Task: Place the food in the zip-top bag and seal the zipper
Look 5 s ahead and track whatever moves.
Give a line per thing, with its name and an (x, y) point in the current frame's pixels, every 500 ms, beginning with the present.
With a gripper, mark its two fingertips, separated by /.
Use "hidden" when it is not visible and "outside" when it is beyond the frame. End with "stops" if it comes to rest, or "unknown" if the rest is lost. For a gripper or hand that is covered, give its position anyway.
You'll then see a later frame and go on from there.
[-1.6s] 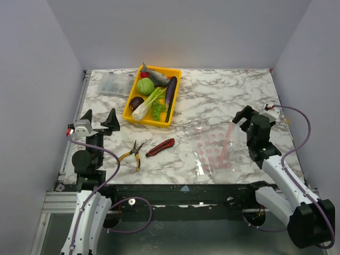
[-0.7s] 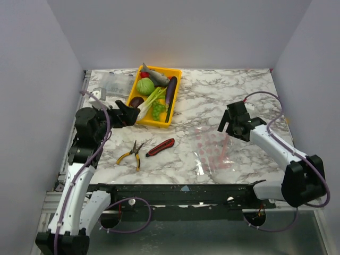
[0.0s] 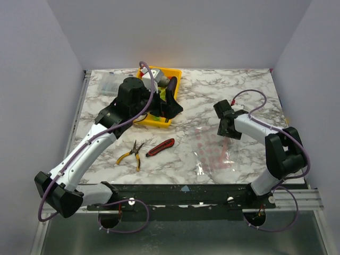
clear zip-top bag with pink dots: (214, 149) (212, 148) (211, 148) (206, 147) (204, 149) (201, 150) (194, 152) (187, 154) (186, 155) (185, 155) (183, 156)
robot's left gripper: (166, 103)/(182, 108) (170, 115)/(185, 124) (172, 116)/(186, 125) (180, 126)/(187, 129) (184, 129)/(190, 129) (186, 131)/(189, 131) (190, 133)/(190, 133) (191, 131)/(191, 131) (191, 130)/(191, 130) stops
robot's right gripper: (225, 135)/(235, 138) (220, 135)/(225, 137) (217, 135)/(217, 135) (199, 134)/(199, 134) (191, 139)/(191, 139) (186, 139)/(186, 139) (187, 142)/(189, 142) (192, 136)/(199, 138) (193, 123)/(199, 127) (192, 127)/(196, 129) (191, 130)/(194, 131)

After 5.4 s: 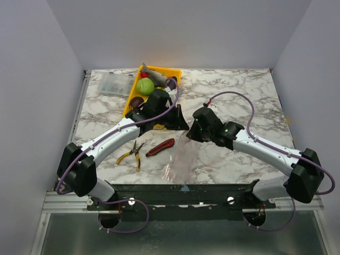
clear zip-top bag with pink dots: (182, 156) (185, 156) (187, 155) (186, 155) (198, 141) (217, 136) (216, 139) (214, 138) (218, 134) (221, 135) (234, 134)
robot's left gripper: (189, 128)/(189, 128) (185, 127)/(193, 130) (188, 131)/(197, 134) (188, 139)/(194, 141) (199, 130)/(199, 130) (227, 117)/(227, 117) (216, 127)/(216, 127) (212, 123)/(212, 123) (213, 120)/(213, 120) (218, 122)/(218, 122) (217, 120)/(226, 121)
robot's right gripper: (188, 135)/(189, 136) (193, 132)/(193, 132) (196, 132)/(196, 132) (198, 131)/(198, 131) (214, 127)/(214, 127) (249, 115)/(249, 115) (222, 124)/(236, 129) (221, 131)/(224, 132) (242, 123)/(242, 123) (250, 124)/(250, 124) (253, 126)/(253, 126)

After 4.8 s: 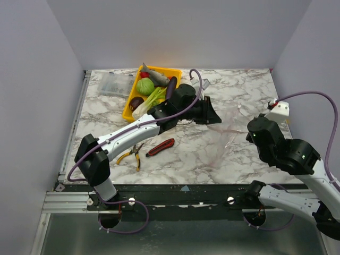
clear zip-top bag with pink dots: (225, 135) (252, 132) (246, 142) (232, 148) (226, 149) (220, 149) stops
celery stalk: (148, 104) (148, 104) (148, 104) (148, 104) (148, 104) (148, 104) (148, 104) (147, 103) (145, 102) (147, 92) (149, 90)
robot's left gripper: (219, 120)/(221, 120) (208, 118)/(220, 122) (153, 129)/(169, 134) (128, 124)/(145, 120) (139, 103)/(156, 101) (156, 93)/(169, 89) (147, 93)/(163, 92) (136, 106)/(147, 109) (141, 109)/(142, 109) (142, 91)/(144, 91) (143, 94)/(145, 95)
robot's right gripper: (252, 125)/(252, 125) (269, 122)/(269, 122) (229, 122)/(229, 122) (205, 133)/(205, 133) (205, 133)/(205, 133) (203, 132)/(203, 132) (202, 134)/(202, 134) stops

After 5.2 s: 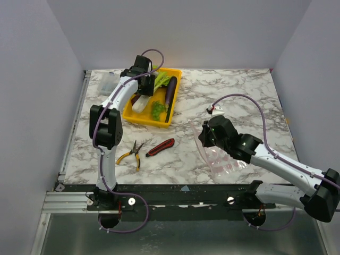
clear zip-top bag with pink dots: (219, 149) (215, 143) (215, 141) (215, 138) (216, 138) (215, 139) (215, 139) (215, 139) (214, 138) (208, 134) (204, 133)
purple eggplant: (171, 92) (171, 92) (171, 93) (171, 93) (171, 99) (170, 104) (170, 104) (169, 101) (171, 104) (184, 135) (188, 140)
celery stalk: (149, 92) (152, 98) (152, 99) (152, 100) (153, 103) (152, 109) stops
grey toy fish: (156, 76) hidden hidden (156, 77) (157, 81) (158, 86) hidden hidden hidden (158, 87) (158, 87)
yellow plastic tray: (152, 96) (152, 96) (153, 97) (153, 97) (155, 101) (153, 106) stops
green cabbage: hidden hidden hidden (145, 87) (147, 90) hidden hidden hidden hidden (146, 97) (146, 97)
green grapes: (158, 110) (158, 110) (156, 112) (154, 113) (153, 119) (151, 124) (150, 125) (151, 125) (152, 125) hidden (152, 125)
dark purple onion: (138, 101) (138, 101) hidden hidden hidden hidden hidden hidden (138, 110) stops
red tomato: hidden hidden hidden (146, 76) (148, 80) (149, 83) hidden hidden hidden (149, 84) (149, 84)
red chili pepper: hidden hidden hidden hidden (165, 85) (166, 91) hidden hidden hidden (166, 93) (166, 93)
thin dark green cucumber: (170, 107) (170, 107) (170, 107) (170, 108) (171, 113) (168, 120) (168, 122) (168, 121) (168, 121) (168, 121) hidden
robot's left gripper: (137, 94)/(148, 95) (144, 91)/(157, 92) (165, 91)/(173, 92) (162, 105)/(170, 104) (159, 128)/(169, 127) (156, 125)/(165, 125) (161, 113)/(171, 114) (161, 117)/(165, 117) (163, 122)/(168, 122) (180, 155)/(183, 154) (185, 153)/(189, 150)
robot's right gripper: (200, 136)/(200, 136) (198, 126)/(198, 126) (202, 123)/(202, 123) (203, 120)/(203, 120) (203, 123)/(203, 123) (202, 125)/(202, 125) (200, 127)/(200, 127) (200, 128)/(200, 128) (201, 125)/(201, 125) (196, 118)/(196, 118) (196, 115)/(196, 115)

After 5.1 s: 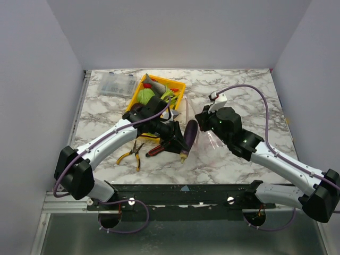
clear zip-top bag with pink dots: (203, 132) (198, 131) (194, 132) (194, 132) (194, 134) (189, 138) (188, 132) (191, 125) (206, 126) (212, 136) (208, 134)
purple eggplant: (189, 139) (190, 132) (187, 118) (186, 119) (186, 125) (184, 137) (183, 138) (187, 137) (202, 138) (216, 149) (208, 148)
robot's left gripper: (185, 153)/(189, 150) (187, 144)/(192, 141) (187, 132)/(191, 129) (183, 128)/(187, 126) (177, 131)/(188, 126) (172, 133)/(182, 131) (164, 133)/(175, 132) (195, 108)/(195, 108) (217, 106)/(217, 106) (209, 116)/(209, 116) (209, 109)/(209, 109)
robot's right gripper: (196, 115)/(196, 115) (192, 117)/(192, 117) (190, 120)/(190, 120) (188, 120)/(188, 120) (184, 121)/(184, 121) (184, 120)/(184, 120) (185, 120)/(185, 120) (198, 101)/(198, 101) (220, 106)/(220, 106) (218, 117)/(218, 117) (221, 113)/(221, 113)

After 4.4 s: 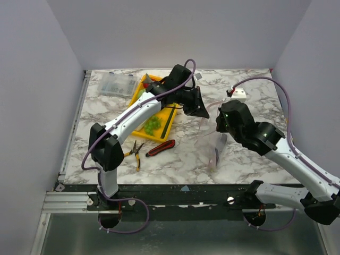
clear zip-top bag with pink dots: (213, 136) (209, 134) (204, 132) (206, 126) (230, 119) (221, 134) (219, 133) (218, 133) stops
purple eggplant: (218, 149) (209, 148) (201, 147) (200, 141) (241, 136) (232, 145) (228, 144) (226, 144) (225, 143) stops
grey toy fish: (158, 87) (158, 87) (158, 87) (158, 87) (158, 87) hidden (158, 87) (158, 87) (158, 87) (158, 87) (150, 77)
robot's left gripper: (209, 116)/(209, 116) (210, 108)/(210, 108) (207, 112)/(207, 112) (209, 108)/(209, 108) (214, 110)/(218, 108) (172, 115)/(182, 113) (144, 100)/(155, 96) (143, 81)/(151, 76) (143, 85)/(150, 77) (149, 80)/(150, 79) (142, 69)/(142, 69)
robot's right gripper: (218, 119)/(218, 119) (223, 112)/(223, 112) (211, 115)/(219, 117) (223, 108)/(223, 108) (231, 105)/(231, 105) (209, 115)/(209, 115) (207, 115)/(207, 115) (204, 117)/(204, 117) stops

